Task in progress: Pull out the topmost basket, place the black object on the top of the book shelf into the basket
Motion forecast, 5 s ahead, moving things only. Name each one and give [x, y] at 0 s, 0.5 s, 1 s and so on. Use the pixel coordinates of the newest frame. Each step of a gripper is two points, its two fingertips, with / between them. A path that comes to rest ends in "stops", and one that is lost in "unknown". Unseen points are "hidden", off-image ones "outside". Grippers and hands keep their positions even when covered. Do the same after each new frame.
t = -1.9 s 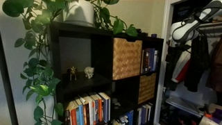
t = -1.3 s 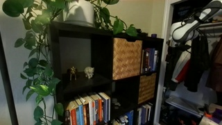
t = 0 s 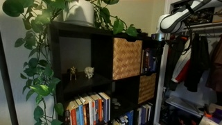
gripper: [158, 60]/[154, 61] [157, 58]/[150, 58] [153, 53]/[143, 52] [152, 53]/[142, 51] [147, 48]/[137, 45] [142, 47]/[133, 42] [140, 47]/[131, 41] [139, 49]/[131, 43] [141, 48]/[132, 43] [145, 46]/[135, 42] [148, 45]/[137, 42]

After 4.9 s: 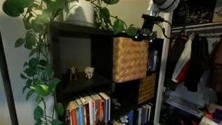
gripper: [148, 45]/[137, 42] [150, 45]/[139, 42] [150, 42]/[138, 39] [150, 34]/[139, 32] [152, 32]/[142, 30] [150, 33]/[142, 32] [148, 34]/[140, 33] [146, 34]/[139, 33] [143, 36]/[136, 35] [140, 36]/[136, 35] [137, 35]/[136, 35]

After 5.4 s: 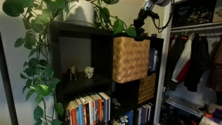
small black object: [138, 31] [140, 27] [143, 27] [142, 31] [140, 36] [139, 36] stops
gripper: [135, 32]/[134, 32] [135, 28]/[135, 28] [138, 29]/[137, 29] [139, 33]/[138, 33] [136, 40]/[135, 39] [136, 39]/[133, 39] [138, 34]/[132, 33] [140, 33]/[133, 31] [141, 31]/[134, 29] [141, 30]/[133, 28] [138, 34]/[132, 33]

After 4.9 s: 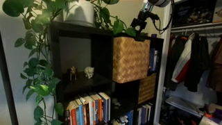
gripper: [139, 33]/[132, 32] [134, 34]/[130, 34] [131, 34]/[130, 34] [133, 35]/[132, 34] [132, 39]/[131, 39] [137, 36]/[132, 35] [144, 36]/[136, 35] [145, 32]/[137, 32] [146, 30]/[138, 30] [146, 31]/[138, 31] [144, 35]/[137, 35]

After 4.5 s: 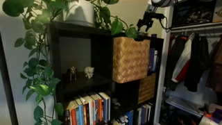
small dark grey object: [140, 33] [140, 33] [140, 33] [140, 33] [140, 33] [140, 32] [141, 33] [140, 35] [140, 36] [140, 37] [140, 39]
gripper: [146, 32]/[139, 32] [144, 35]/[137, 35] [142, 35]/[136, 36] [138, 35]/[136, 36] [137, 35]/[136, 35] [139, 34]/[138, 34] [139, 37]/[139, 37] [140, 38]/[137, 37] [142, 37]/[135, 36] [142, 39]/[135, 39] [141, 39]/[135, 40]

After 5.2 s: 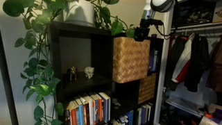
gripper: [142, 41]/[136, 41] [144, 38]/[137, 38] [145, 32]/[137, 31] [146, 30]/[137, 29] [145, 31]/[138, 29] [147, 32]/[144, 31] [146, 40]/[146, 40] [144, 45]/[144, 44] [142, 45]/[142, 45] [139, 46]/[139, 46] [137, 46]/[136, 46]

